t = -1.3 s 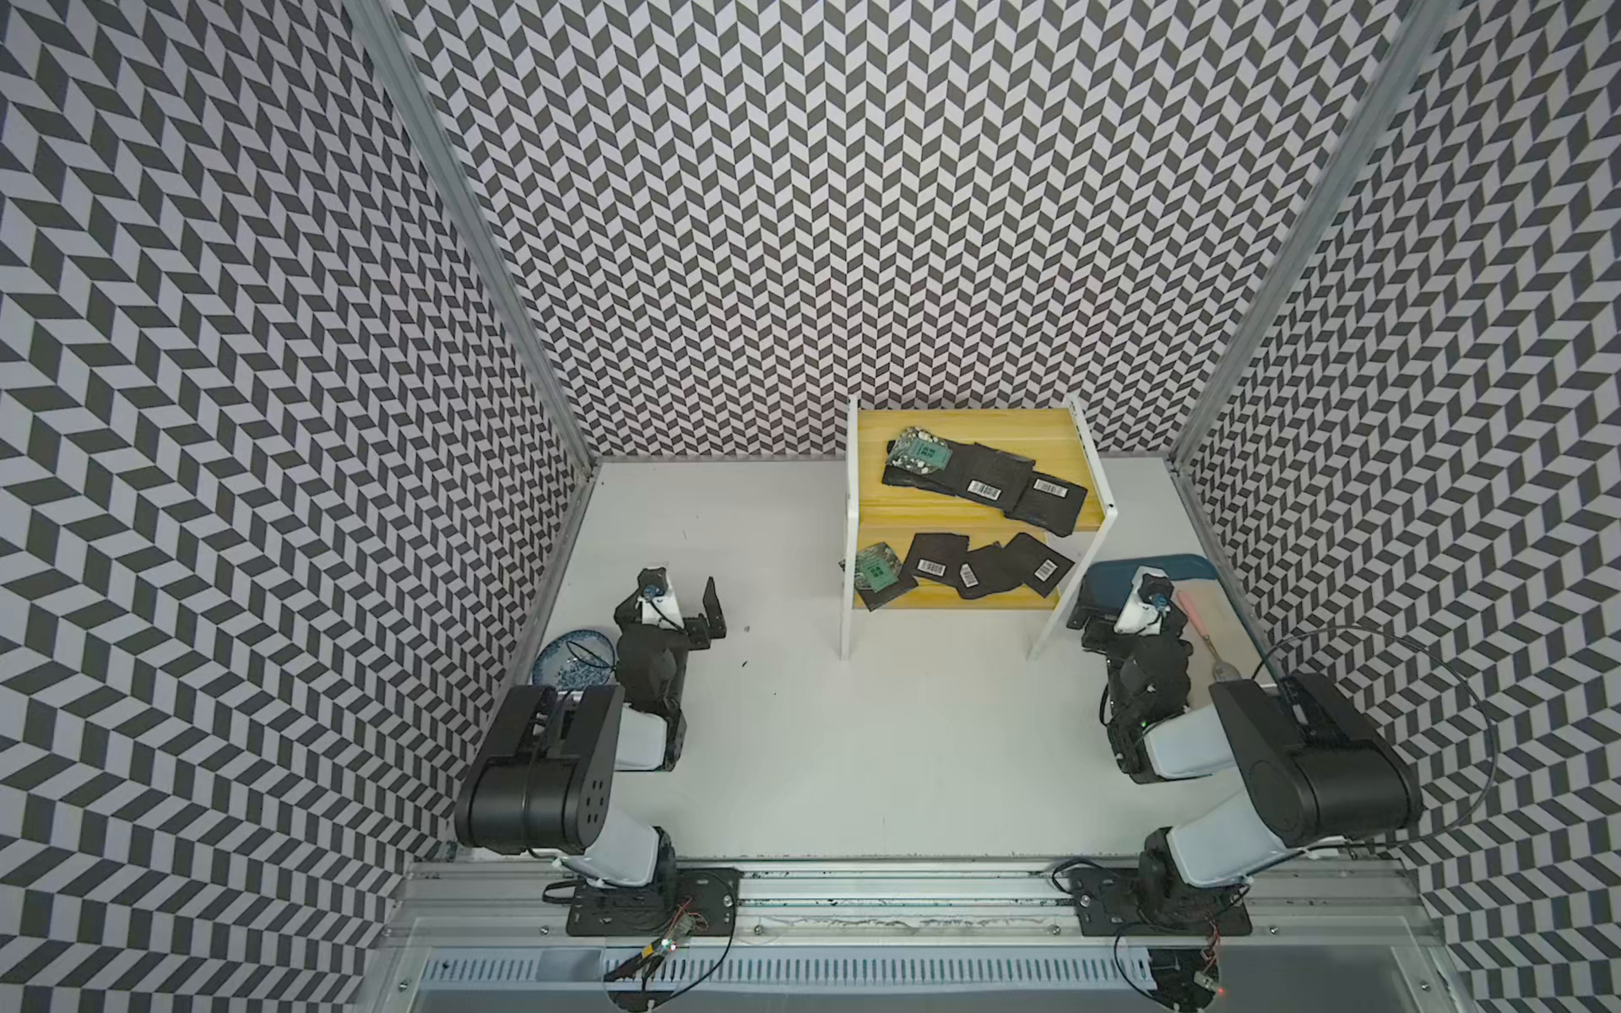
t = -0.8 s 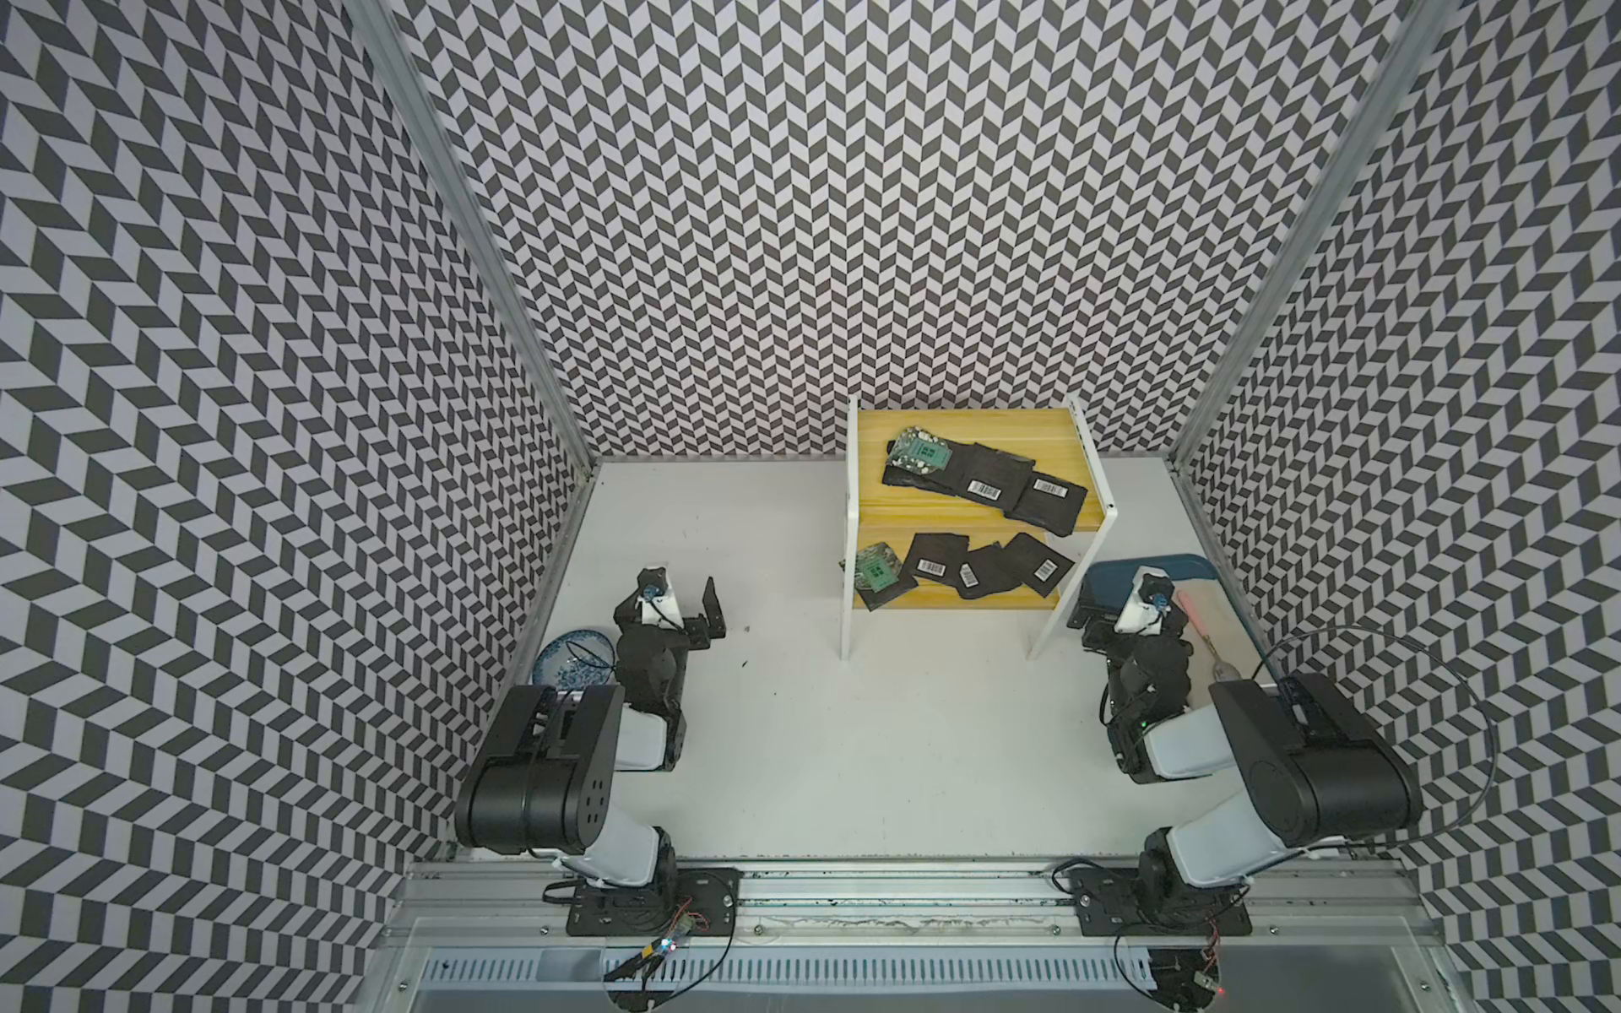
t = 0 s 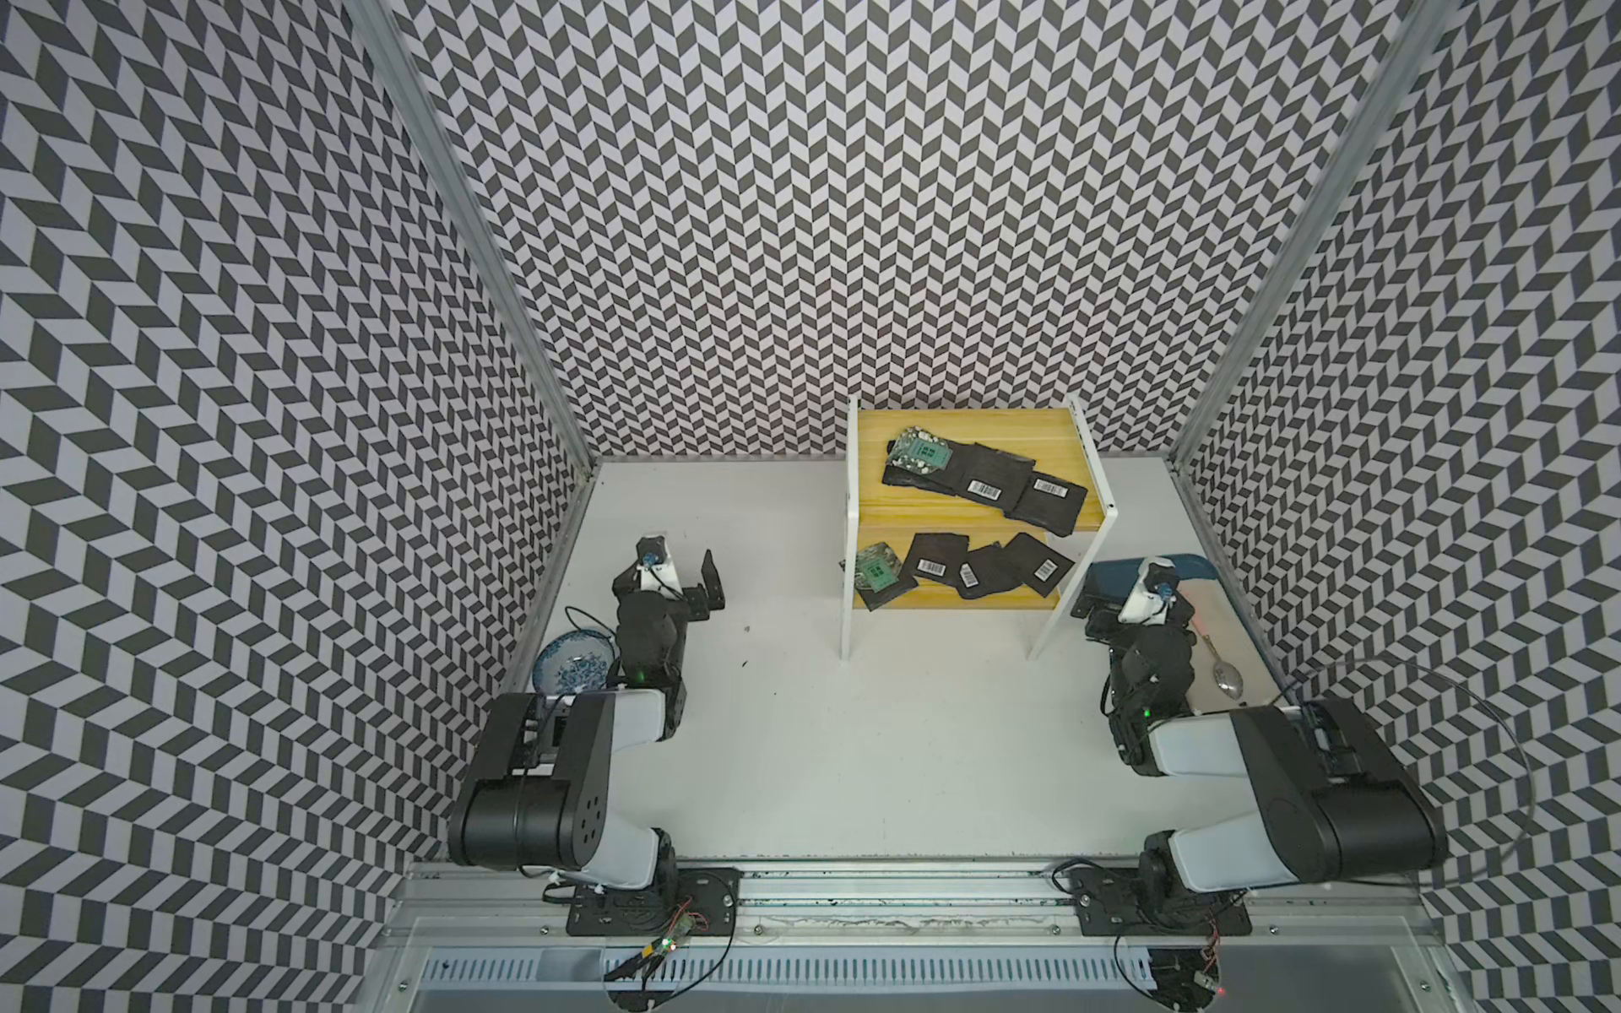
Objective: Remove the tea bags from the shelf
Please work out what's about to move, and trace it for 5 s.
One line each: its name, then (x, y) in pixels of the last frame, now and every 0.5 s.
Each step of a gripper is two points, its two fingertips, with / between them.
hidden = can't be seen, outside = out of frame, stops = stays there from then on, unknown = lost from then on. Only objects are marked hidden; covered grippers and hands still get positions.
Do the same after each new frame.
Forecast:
black tea bag: (1049, 501) (1049, 501) (1049, 501) (1049, 501) (1049, 501) (1049, 501) (1048, 501) (1048, 501) (1056, 512) (1044, 577) (1031, 643)
robot's left gripper: (647, 561)/(710, 556) (660, 488)/(715, 474) (756, 454)/(794, 450) (810, 463)/(849, 468) (831, 479)/(867, 485) stops
robot's right gripper: (1092, 566)/(1160, 580) (1170, 480)/(1231, 519) (1138, 447)/(1181, 469) (1100, 494)/(1131, 517) (1064, 528)/(1077, 555) (1055, 514)/(1061, 539) (1046, 526)/(1048, 540) (1049, 527)/(1050, 530) (1058, 530)/(1058, 532) (1069, 555)/(1070, 555) (1056, 647)/(1056, 647)

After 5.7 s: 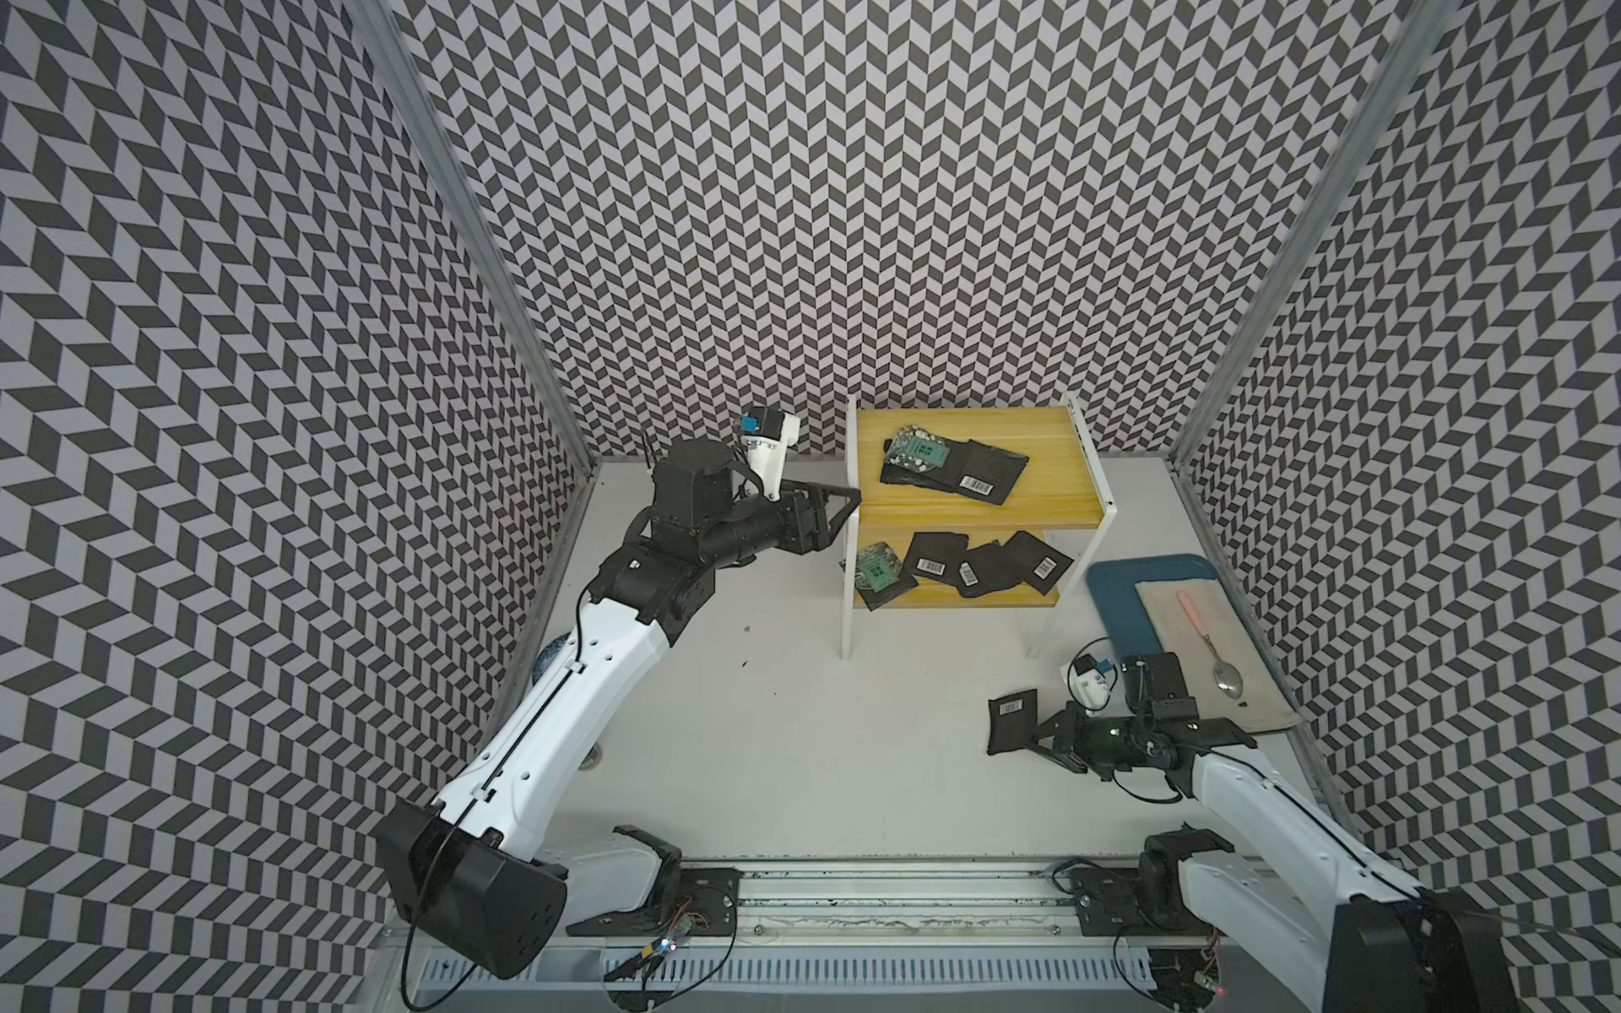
black tea bag: (990, 471) (990, 471) (990, 471) (990, 471) (990, 471) (990, 470) (988, 465) (983, 458) (979, 452) stops
yellow two-tier shelf: (975, 514) (975, 514) (975, 514) (975, 514) (975, 514) (974, 513) (972, 509) (968, 501) (964, 495) stops
robot's left gripper: (823, 490)/(858, 496) (823, 490)/(859, 496) (822, 490)/(859, 496) (808, 489)/(853, 496) (782, 558)/(825, 573) (814, 602)/(857, 619) (821, 590)/(852, 600) (823, 579)/(853, 586) (815, 562)/(845, 568) (805, 524)/(846, 534) (815, 437)/(857, 443)
robot's right gripper: (1021, 741)/(1022, 742) (1018, 734)/(1023, 738) (1020, 717)/(1037, 728) (1031, 691)/(1053, 704) (1053, 631)/(1076, 642) (1051, 607)/(1073, 616) (1046, 598)/(1064, 605) (1036, 587)/(1052, 594) (1029, 573)/(1044, 581) (1051, 560)/(1075, 569) (1084, 447)/(1113, 457)

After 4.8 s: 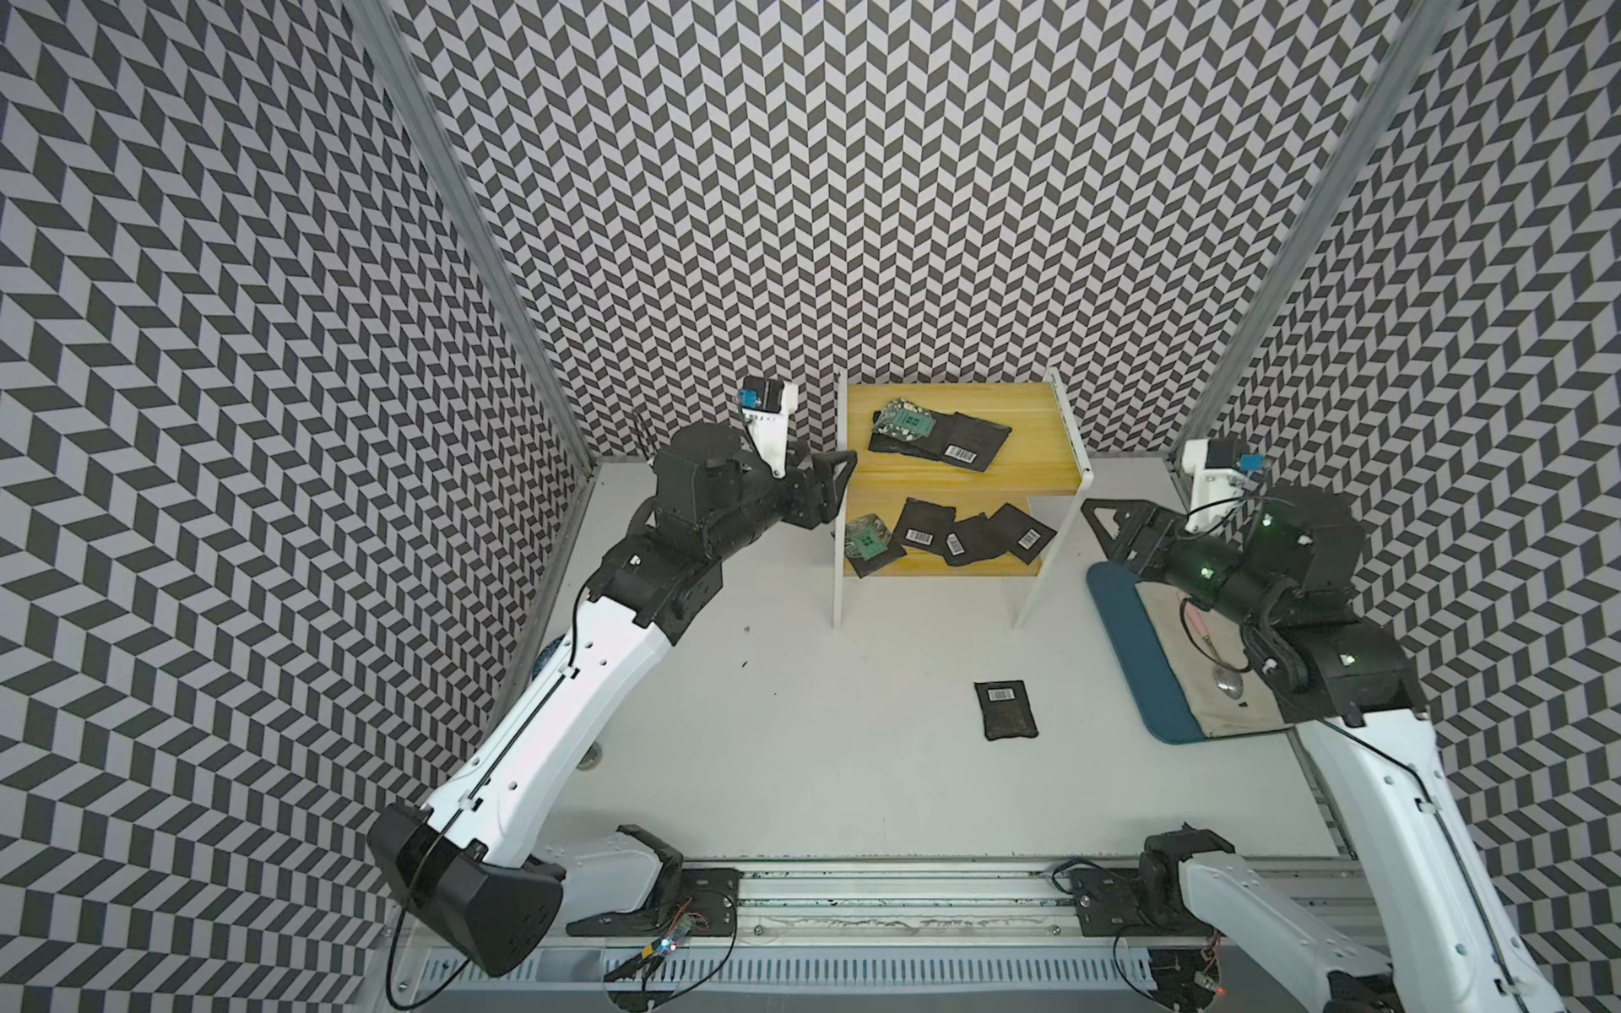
black tea bag: (973, 443) (973, 443) (973, 443) (970, 441) (963, 436) (970, 438) (1004, 431) (1008, 485) (990, 579) (972, 674) (957, 709)
robot's left gripper: (807, 448)/(853, 458) (822, 456)/(856, 458) (825, 465)/(856, 468) (825, 465)/(857, 468) (825, 469)/(856, 472) (824, 471)/(855, 474) (824, 471)/(855, 474) (813, 468)/(849, 471) (805, 485)/(842, 489) (804, 501)/(840, 505) (804, 508)/(840, 511)
robot's right gripper: (1083, 505)/(1113, 515) (1013, 415)/(1042, 426) (992, 429)/(1020, 445) (973, 439)/(997, 453) (978, 443)/(984, 447) (994, 446)/(995, 447) (1033, 434)/(1035, 435) (1050, 456)/(1051, 456) (1037, 599)/(1038, 599) (992, 705)/(993, 705) (972, 704)/(973, 704)

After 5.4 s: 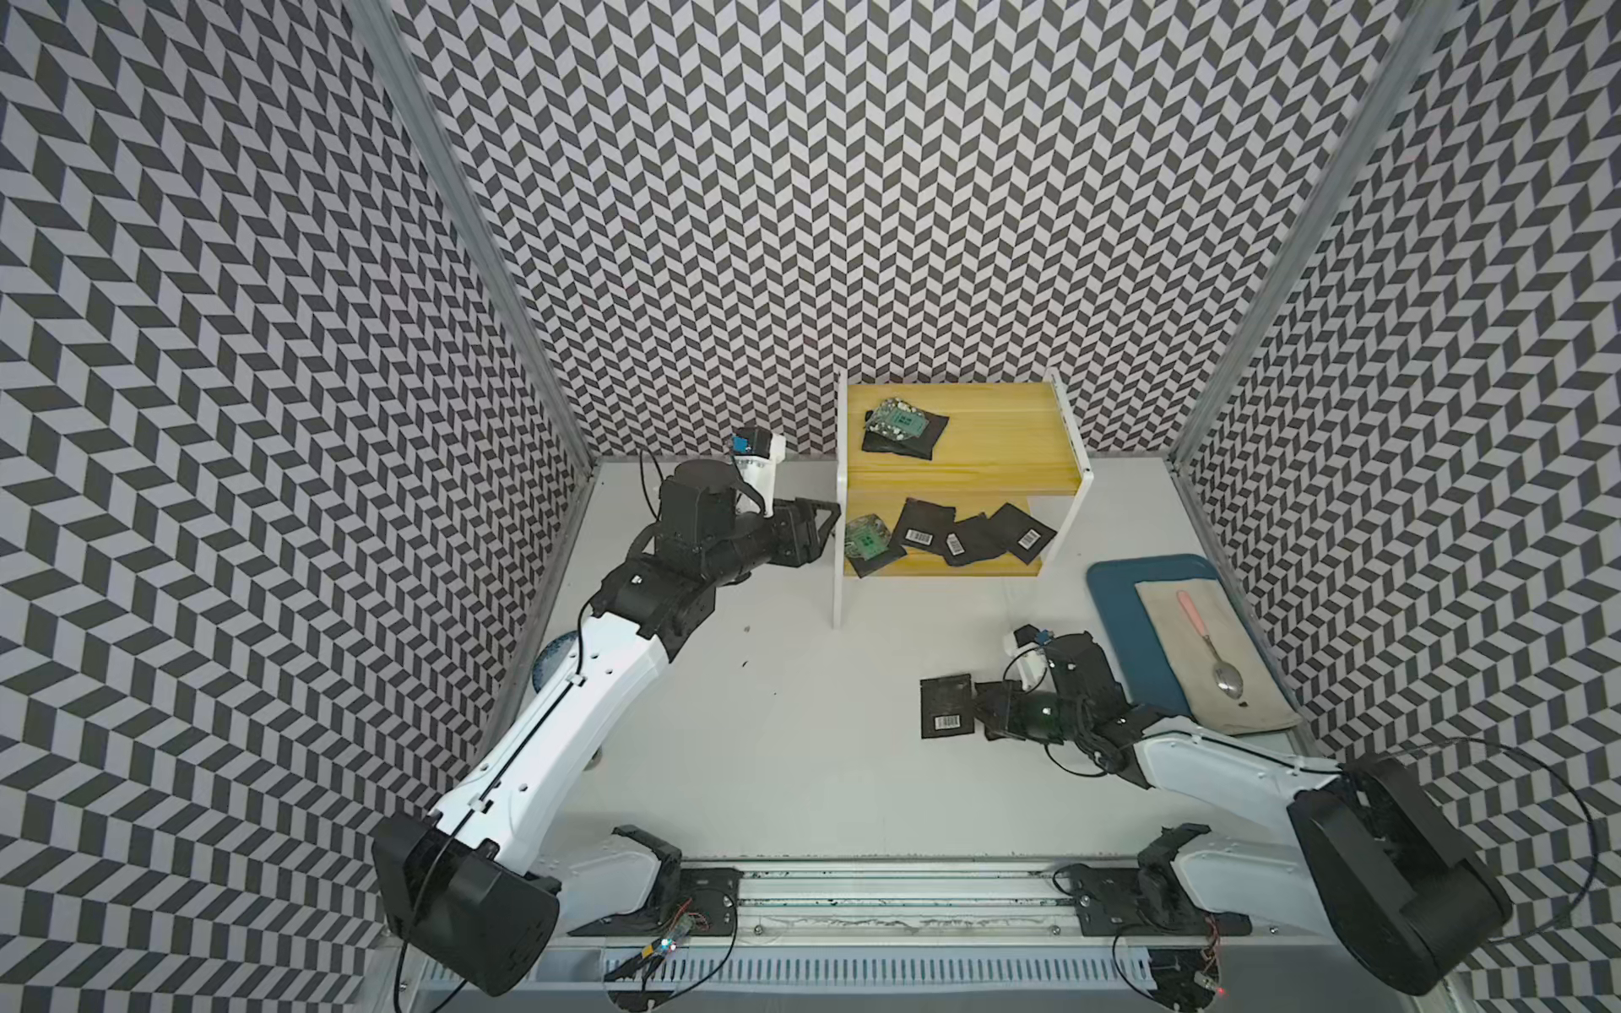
robot's left gripper: (803, 508)/(839, 510) (801, 507)/(837, 509) (799, 506)/(835, 508) (797, 497)/(835, 500) (804, 466)/(844, 470) (818, 464)/(852, 466) stops
robot's right gripper: (967, 708)/(968, 709) (965, 703)/(971, 705) (973, 705)/(984, 707) (978, 655)/(997, 657) (981, 610)/(1007, 608) (977, 528)/(1016, 521) (944, 442)/(987, 437) (904, 407)/(952, 401) (879, 422)/(927, 409) stops

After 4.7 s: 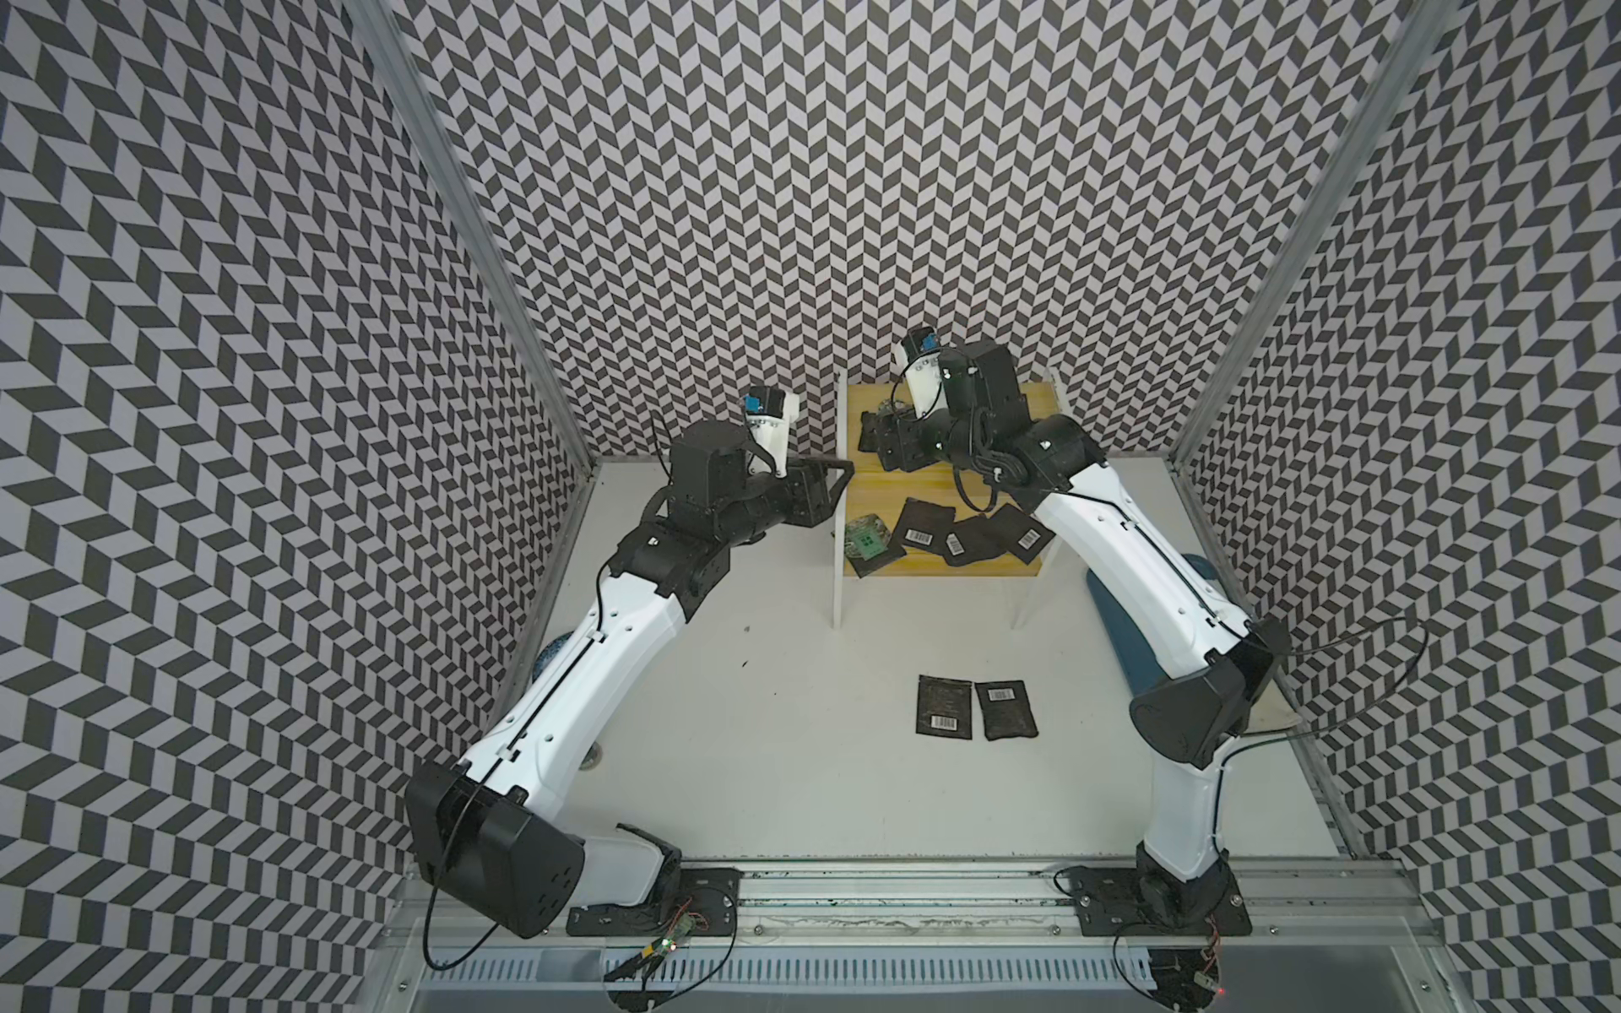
robot's right gripper: (870, 428)/(921, 411) (887, 427)/(933, 413) (917, 428)/(938, 422) (909, 421)/(963, 407) (922, 410)/(976, 400) (919, 430)/(968, 421) (934, 426)/(962, 423) (925, 429)/(970, 423) (942, 431)/(980, 425) (955, 432)/(978, 429) (954, 436)/(992, 432)

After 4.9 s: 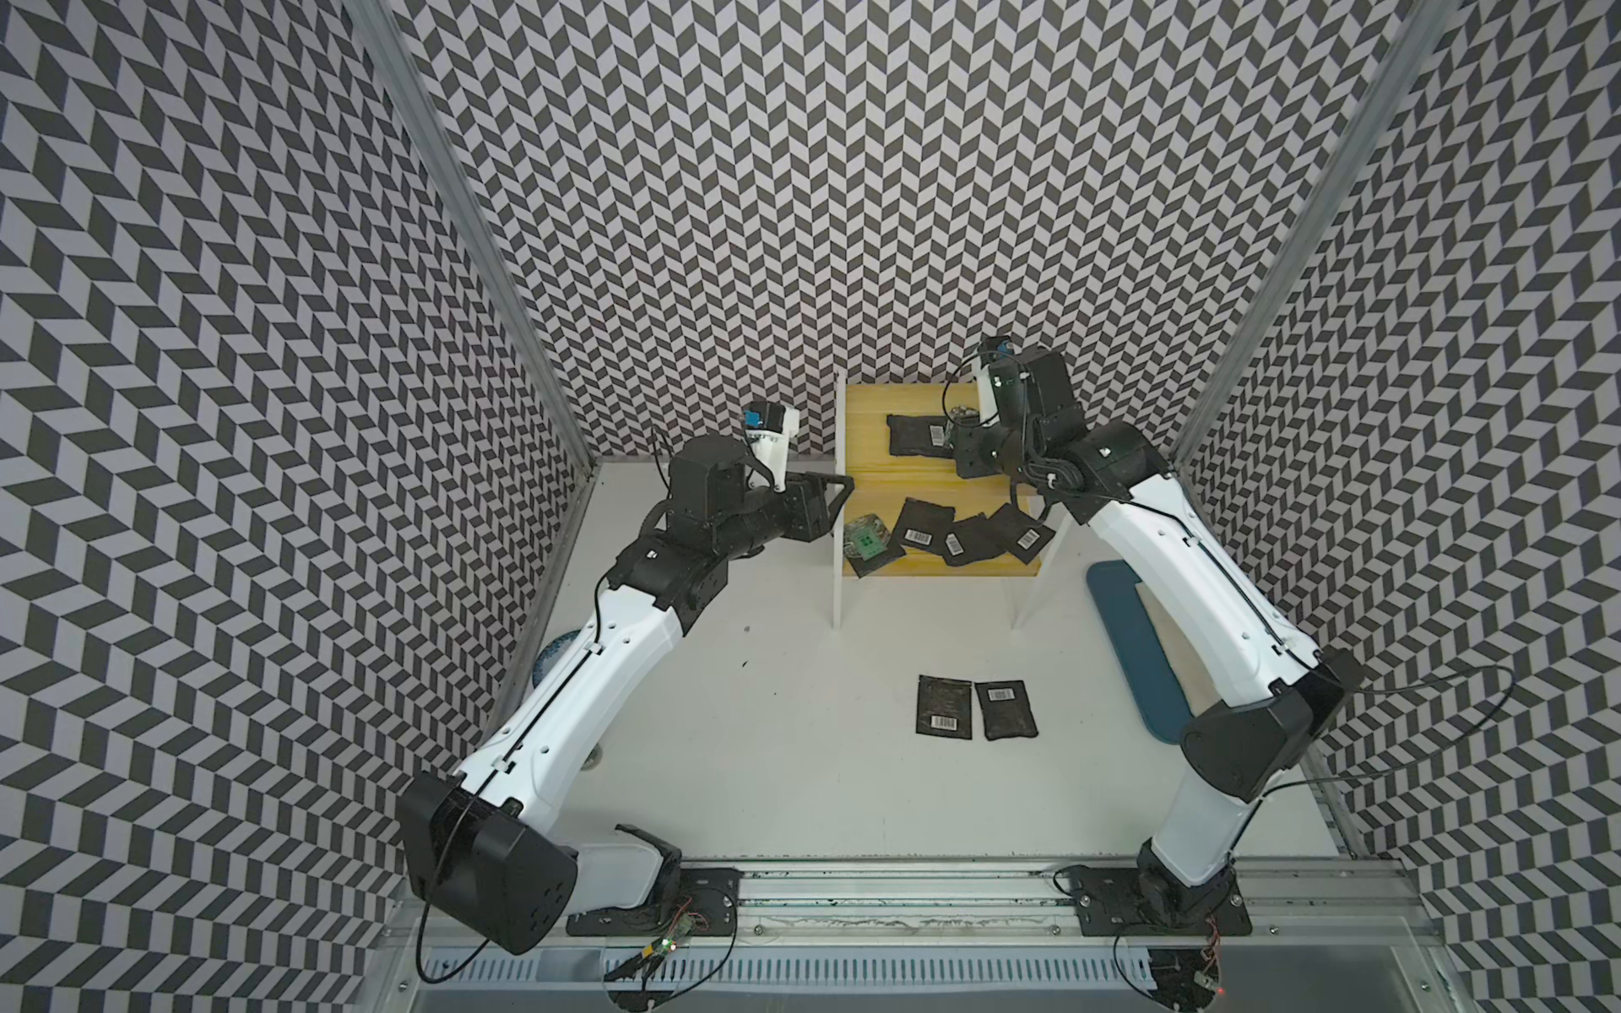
green tea bag: (968, 425) hidden hidden (998, 441) (1002, 442) hidden hidden hidden hidden (995, 463) (990, 461)
robot's right gripper: (955, 434)/(987, 430) (965, 439)/(1018, 435) (975, 449)/(1026, 443) (983, 455)/(1014, 451) (992, 456)/(1000, 455) (979, 454)/(1015, 448) (977, 439)/(1038, 430) (980, 447)/(1041, 439) (972, 464)/(1030, 456) (968, 477)/(1024, 466) (976, 478)/(1000, 473)

